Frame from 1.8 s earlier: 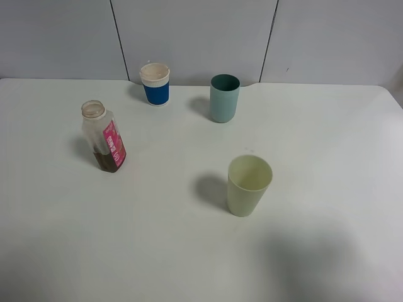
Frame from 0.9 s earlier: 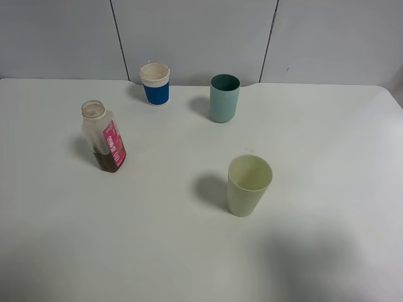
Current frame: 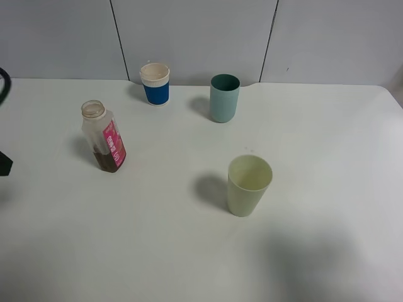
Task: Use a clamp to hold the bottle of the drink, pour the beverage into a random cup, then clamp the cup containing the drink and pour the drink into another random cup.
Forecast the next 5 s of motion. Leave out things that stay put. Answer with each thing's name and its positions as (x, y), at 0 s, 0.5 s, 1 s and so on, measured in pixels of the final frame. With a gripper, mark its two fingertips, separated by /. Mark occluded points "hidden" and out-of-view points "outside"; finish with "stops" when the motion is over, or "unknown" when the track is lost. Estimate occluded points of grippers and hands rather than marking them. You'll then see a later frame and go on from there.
black robot gripper: (13, 163)/(11, 160) (53, 182)/(50, 178) (81, 181)/(73, 169) (109, 180)/(96, 160) (122, 158)/(99, 138) (130, 148)/(103, 128) (135, 146)/(105, 127) (133, 148)/(102, 128) (131, 150)/(100, 129) (129, 148)/(97, 129) (118, 145)/(94, 130)

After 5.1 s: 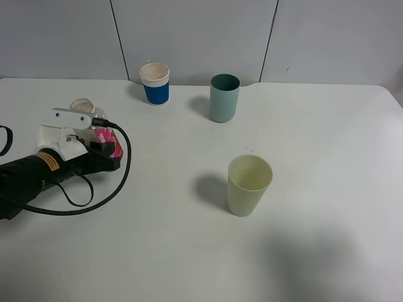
clear bottle with pink label: (96, 135) (93, 133) (101, 127) (110, 122) (141, 129) (172, 135) (191, 139) (198, 140) (205, 139) (213, 133) (220, 126)
black robot gripper: (115, 144)/(94, 131) (110, 143)/(90, 129) (118, 139)/(94, 122) (126, 135)/(99, 115) (152, 143)/(132, 117) (178, 151)/(163, 120) (193, 155)/(183, 122) (195, 156)/(191, 123) (197, 154)/(201, 121) (202, 147)/(209, 116) (207, 140)/(217, 111)

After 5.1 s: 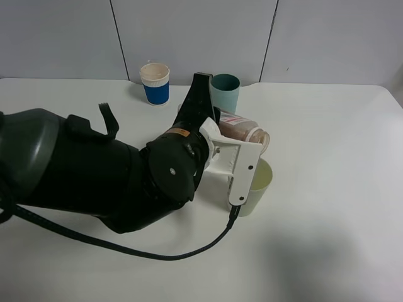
clear bottle with pink label: (222, 125) (214, 118) (220, 115) (220, 114) (220, 111) (220, 109) (218, 107) (216, 107) (212, 108) stops
black robot gripper: (208, 138)/(219, 109) (200, 130)/(210, 102) (204, 128)/(216, 101) (205, 126)/(217, 99) (204, 123)/(218, 97) (204, 121)/(219, 95) (203, 119)/(219, 94) (201, 119)/(218, 94) (198, 121)/(214, 96) stops

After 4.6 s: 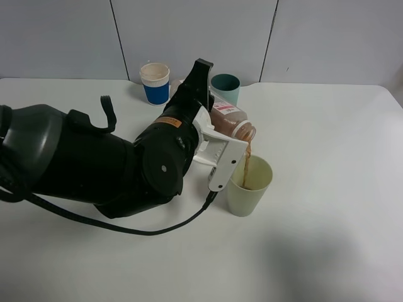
clear bottle with pink label: (212, 108) (212, 106) (212, 103) (213, 100) (214, 96) (215, 92) (216, 89) (218, 87) (221, 86) (222, 93) (199, 81)
black robot gripper: (197, 121)/(213, 96) (197, 119)/(214, 94) (197, 116)/(214, 92) (197, 113)/(215, 90) (198, 109)/(217, 86) (198, 105)/(218, 83) (199, 102)/(218, 80) (201, 100)/(222, 79) (204, 99)/(224, 78) (204, 105)/(222, 82) (193, 96)/(194, 73)

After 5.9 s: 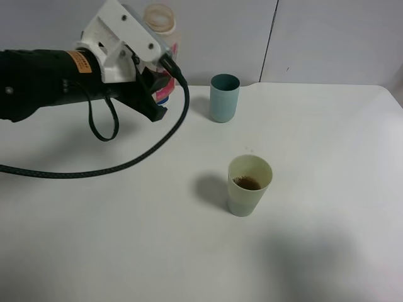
clear bottle with pink label: (154, 57) (100, 70) (81, 94) (100, 117) (106, 130) (109, 133) (111, 136) stops
black robot gripper: (171, 77)/(141, 55) (118, 89)/(91, 71) (100, 109)/(74, 93) (114, 130)/(94, 114) (120, 142)/(100, 127) (123, 145)/(103, 130) (127, 149)/(104, 131) (133, 152)/(99, 125) (121, 145)/(82, 118) (83, 123)/(43, 104) (31, 71)/(10, 62)

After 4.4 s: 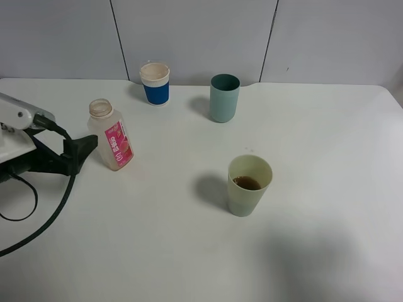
black robot gripper: (98, 137)/(52, 115) (45, 85)/(19, 74) outside outside outside outside outside outside outside outside outside

